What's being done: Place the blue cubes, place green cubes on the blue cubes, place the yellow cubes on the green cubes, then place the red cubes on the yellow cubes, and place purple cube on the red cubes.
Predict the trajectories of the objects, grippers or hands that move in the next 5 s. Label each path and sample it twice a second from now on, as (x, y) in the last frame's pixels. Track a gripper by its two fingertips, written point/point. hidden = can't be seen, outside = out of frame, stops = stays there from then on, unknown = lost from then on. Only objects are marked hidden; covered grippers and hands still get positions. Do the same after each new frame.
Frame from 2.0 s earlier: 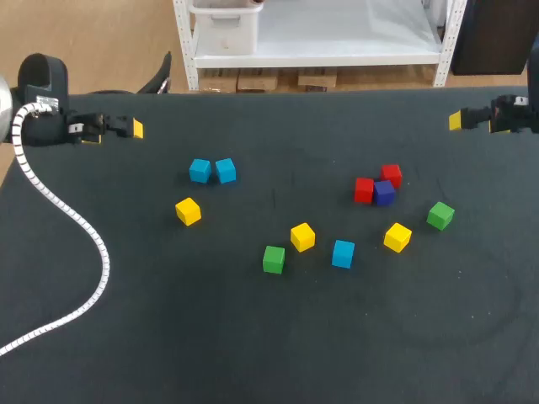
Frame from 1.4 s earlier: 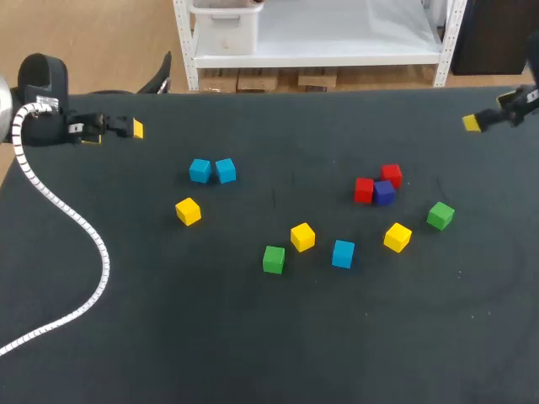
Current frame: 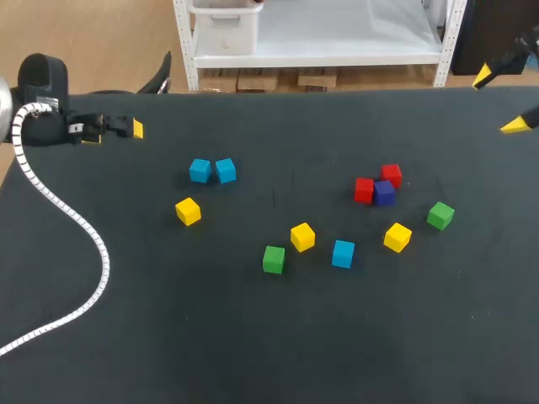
robot's left gripper: (99, 137)/(138, 132) (99, 137)/(138, 132) (99, 137)/(138, 132) (99, 137)/(138, 132) (99, 137)/(138, 132) (99, 137)/(138, 132) (99, 137)/(138, 132) (77, 166)/(116, 166) (114, 157)/(141, 178) (161, 147)/(168, 183) (175, 145)/(158, 188)
robot's right gripper: (501, 129)/(475, 88) (523, 135)/(485, 108) (530, 140)/(490, 111) outside/(501, 130) outside/(511, 147) outside/(516, 143) (536, 188)/(524, 140) (533, 189)/(531, 140) stops

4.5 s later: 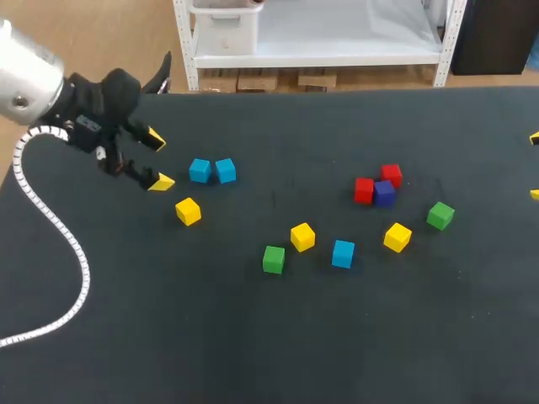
light blue cube: (226, 171) (226, 171) (226, 171) (226, 171) (226, 171) (226, 171) (226, 171) (226, 171) (226, 171) (237, 169) (257, 175)
robot's left gripper: (161, 147)/(168, 183) (175, 145)/(158, 188) (222, 146)/(190, 185) (258, 165)/(215, 189) (263, 176)/(217, 186) (252, 169)/(207, 176) (265, 168)/(220, 175) (257, 168)/(214, 179) (238, 168)/(214, 175) (236, 164)/(221, 169) (263, 177)/(253, 185)

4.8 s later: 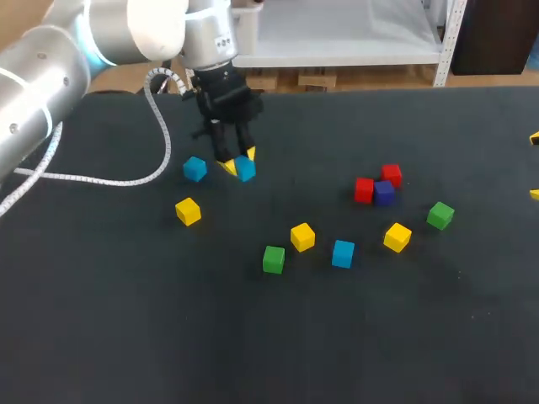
light blue cube: (244, 168) (277, 186) (296, 191) (298, 197) stops
yellow cube: (188, 211) (188, 211) (190, 213) (190, 214) (190, 214) (190, 214) (190, 215) (190, 215) (190, 215) (190, 225) (188, 230)
robot's left gripper: (248, 164)/(235, 171) (279, 185)/(273, 195) (291, 186)/(292, 197) (295, 192)/(296, 206) (293, 193)/(293, 206) (298, 195)/(298, 208) (298, 193)/(299, 206) (297, 194)/(297, 207) (296, 194)/(297, 208) (289, 173)/(291, 211) (244, 147)/(232, 184)

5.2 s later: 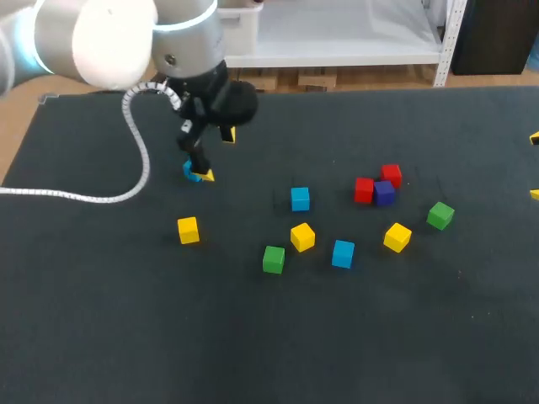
light blue cube: (195, 169) (195, 169) (195, 169) (196, 169) (198, 168) (210, 172) (236, 182) (258, 191) (266, 197) (274, 202) (274, 200)
robot's left gripper: (229, 141)/(210, 177) (215, 144)/(185, 173) (205, 149)/(177, 178) (205, 152)/(178, 181) (200, 156)/(186, 171) (206, 156)/(198, 166) (243, 174)/(240, 185) (252, 185)/(252, 197) (262, 194)/(262, 206) (267, 195)/(267, 207) (267, 193)/(267, 205)

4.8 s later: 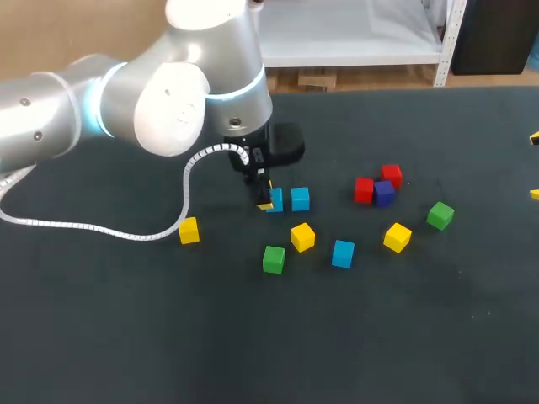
robot's left gripper: (267, 193)/(267, 205) (268, 193)/(268, 205) (267, 192)/(267, 205) (268, 192)/(268, 204) (268, 195)/(269, 207) (268, 193)/(268, 206) (269, 192)/(269, 209) (261, 184)/(265, 221) (216, 173)/(209, 214) (170, 155)/(159, 196) (162, 152)/(150, 193)
robot's right gripper: (532, 191)/(532, 141) (532, 191)/(532, 141) (532, 191)/(532, 141) (532, 191)/(532, 141) (532, 191)/(532, 141) (532, 191)/(532, 141) (532, 191)/(532, 141) (532, 191)/(532, 141) (532, 191)/(532, 141) (532, 191)/(532, 141) (520, 196)/(514, 143)

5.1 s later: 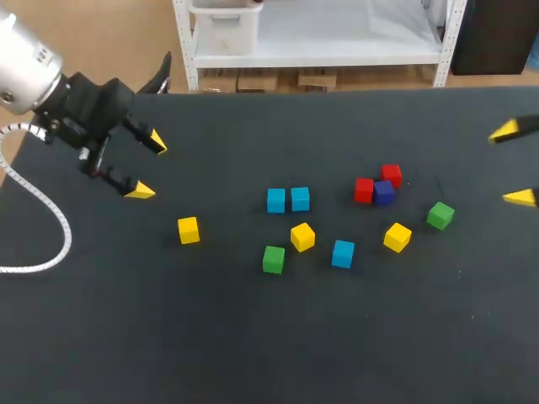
light blue cube: (343, 254) (343, 254) (343, 254) (343, 254) (343, 254) (343, 254) (343, 254) (343, 256) (349, 239) (353, 219) (348, 211)
robot's right gripper: (507, 195)/(495, 141) (443, 215)/(409, 164) (402, 234)/(354, 198) (386, 241)/(332, 232) (375, 248)/(322, 249) (376, 248)/(324, 241) (368, 253)/(326, 247) (353, 253)/(335, 250) (362, 238)/(346, 230) (364, 224)/(355, 211) (354, 219)/(353, 205)

